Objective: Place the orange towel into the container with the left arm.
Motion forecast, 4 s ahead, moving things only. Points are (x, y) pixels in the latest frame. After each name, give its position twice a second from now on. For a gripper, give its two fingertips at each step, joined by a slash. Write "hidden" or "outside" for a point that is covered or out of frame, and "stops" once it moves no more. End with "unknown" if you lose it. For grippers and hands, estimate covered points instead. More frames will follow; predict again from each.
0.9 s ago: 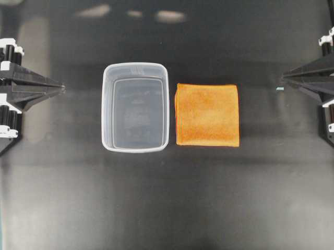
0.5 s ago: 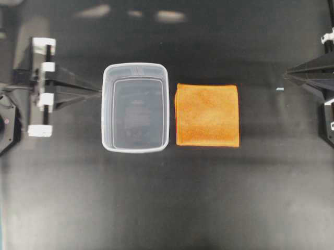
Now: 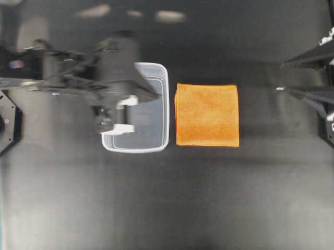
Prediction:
orange towel: (207, 115) (207, 115) (206, 115) (205, 115) (185, 109) (152, 100) (136, 100) (135, 101) (136, 107)
robot's left gripper: (155, 92)/(155, 96) (206, 78)/(207, 117) (219, 98)/(217, 130) (212, 106)/(211, 127) (230, 94)/(230, 99) (161, 85)/(161, 91) (137, 90)/(137, 96) (140, 90)/(139, 96) (139, 81)/(138, 117)
robot's right gripper: (291, 92)/(287, 62) (294, 100)/(287, 56) outside/(325, 39) outside outside stops

